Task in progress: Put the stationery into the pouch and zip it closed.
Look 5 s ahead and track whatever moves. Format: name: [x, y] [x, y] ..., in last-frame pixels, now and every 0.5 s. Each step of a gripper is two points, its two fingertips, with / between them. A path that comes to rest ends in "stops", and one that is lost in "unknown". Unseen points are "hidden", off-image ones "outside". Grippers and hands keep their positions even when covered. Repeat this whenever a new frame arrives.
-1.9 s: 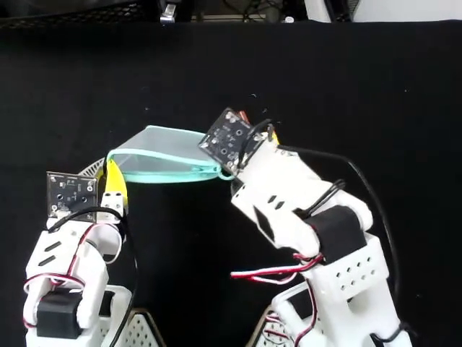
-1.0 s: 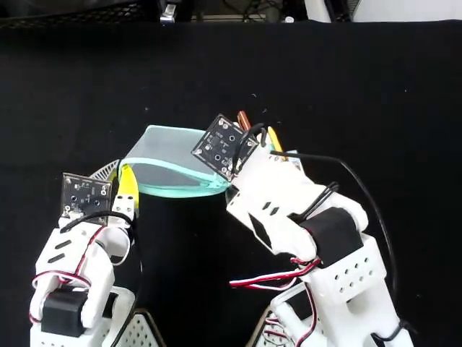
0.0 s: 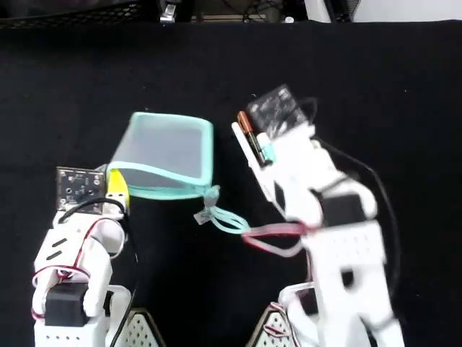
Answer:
white pen: [252, 162] [252, 162] [248, 165] [246, 171] [245, 179] [258, 200] [277, 242] [279, 239] [269, 226] [255, 216] [250, 218]
right gripper: [256, 153]/[280, 142] [242, 150]/[260, 144] [238, 153]/[249, 149] [236, 157]/[244, 154] [232, 162]/[241, 158] [245, 186]/[253, 181] [261, 229]/[269, 223] [264, 224]/[274, 218] [251, 209]/[262, 203] [233, 198]/[244, 192] [229, 201]/[238, 194]

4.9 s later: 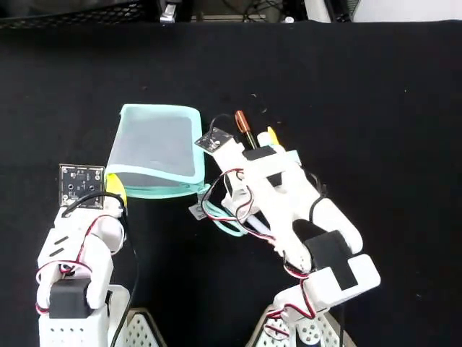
teal mesh zipper pouch: [157, 152] [157, 152] [157, 152] [157, 152] [157, 152] [157, 152] [157, 152] [157, 152] [155, 154] [151, 156] [147, 152]
white pen: [250, 218] [252, 219] [257, 221] [267, 226] [277, 231] [261, 216] [240, 198] [216, 181] [161, 171] [150, 150] [156, 135]
left gripper: [105, 170]/[111, 173] [105, 170]/[111, 173] [105, 170]/[111, 173] [105, 170]/[111, 173] [105, 170]/[111, 173] [106, 170]/[111, 173] [106, 170]/[112, 173] [106, 170]/[112, 173] [104, 171]/[110, 175] [100, 169]/[107, 173] [95, 157]/[101, 159]
right gripper: [228, 201]/[238, 194] [231, 200]/[240, 194] [237, 200]/[245, 195] [247, 203]/[255, 198] [257, 205]/[265, 201] [241, 193]/[250, 186] [220, 180]/[231, 170] [194, 167]/[207, 154] [138, 160]/[150, 144] [132, 143]/[143, 128] [140, 126]/[152, 109]

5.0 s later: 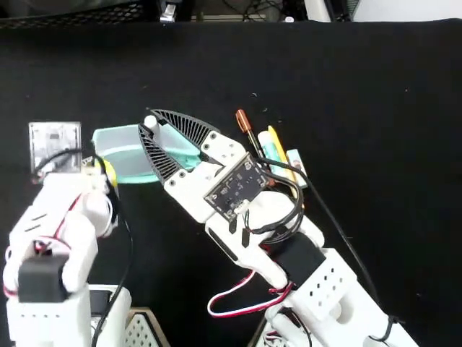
brown-capped marker: [256, 147] [256, 147] [256, 147] [256, 147] [256, 147] hidden hidden hidden [295, 233] [307, 256] hidden
left gripper: [95, 157]/[101, 159] [98, 158]/[105, 160] [102, 159]/[109, 160] [104, 160]/[110, 162] [102, 162]/[108, 164] [103, 163]/[109, 165] stops
right gripper: [140, 125]/[151, 110] [144, 136]/[170, 104] [148, 146]/[190, 97] [235, 132]/[268, 107] [240, 125]/[264, 116] [236, 124]/[253, 118] [238, 124]/[248, 120] [254, 166]/[264, 161] [269, 205]/[279, 200] [278, 230]/[288, 223] [272, 222]/[282, 217]

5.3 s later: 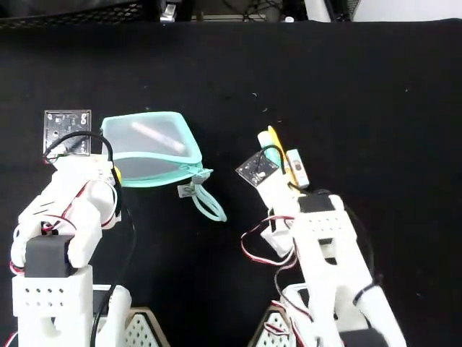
teal mesh zipper pouch: [150, 149] [150, 149] [150, 149] [151, 149] [152, 149] [152, 152] [152, 155] [152, 153] [153, 161] [154, 176] [157, 161]
white pen: [158, 137] [158, 137] [158, 137] [159, 136] [160, 135] [159, 137] [159, 140] [160, 138] [158, 154] [156, 180] [159, 156]
brown-capped marker: hidden hidden [310, 244] [238, 171] [175, 156] [156, 153] [162, 160] [224, 165] [272, 171] [284, 176] [243, 136]
left gripper: [105, 163]/[112, 166] [105, 163]/[112, 166] [105, 163]/[112, 166] [107, 165]/[114, 167] [108, 166]/[114, 168] [108, 168]/[115, 170] [109, 171]/[115, 173] [107, 170]/[114, 173] [101, 165]/[108, 167] [92, 156]/[100, 158] [105, 140]/[111, 142]
right gripper: [271, 222]/[280, 216] [269, 216]/[279, 210] [274, 210]/[284, 202] [224, 147]/[243, 137] [162, 137]/[179, 124] [141, 131]/[158, 119] [151, 140]/[166, 128] [212, 153]/[230, 143] [261, 160]/[279, 152] [274, 166]/[289, 158] [243, 131]/[266, 117]

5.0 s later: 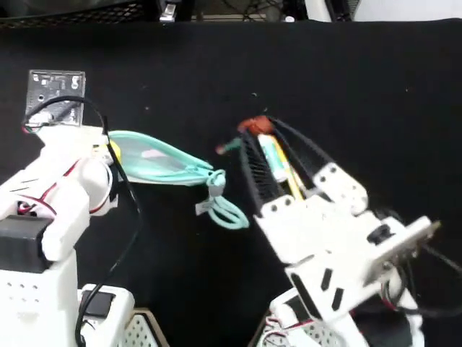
white pen: [159, 156] [154, 156] [156, 167] [154, 167] [152, 168] [149, 163] stops
brown-capped marker: [243, 136] [169, 115] [165, 108] [161, 127] [157, 145] [142, 165] stops
green and white glue stick: [271, 157] hidden hidden hidden [271, 157] [271, 157] [271, 157] hidden [269, 154] [266, 151] [273, 183]
right gripper: [243, 131]/[266, 117] [159, 100]/[181, 85] [152, 89]/[173, 75] [149, 113]/[167, 99] [146, 137]/[162, 123] [142, 169]/[174, 127] [252, 110]/[268, 100] [248, 131]/[273, 121] [251, 134]/[276, 126] [251, 137]/[269, 130] [258, 169]/[274, 162]

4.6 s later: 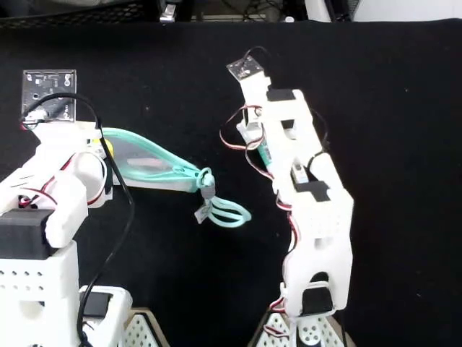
green and white glue stick: [265, 150] [275, 192] [286, 233] [290, 244] [286, 247] [283, 248] [281, 245] [273, 220] [229, 151] [200, 149] [171, 147]
right gripper: [250, 137]/[267, 131] [259, 177]/[275, 170] [268, 217]/[284, 209] [271, 228]/[286, 220] [264, 233]/[278, 223] [260, 234]/[275, 224] [259, 232]/[274, 222] [252, 207]/[269, 195] [207, 143]/[229, 125] [179, 141]/[200, 123] [150, 139]/[170, 120]

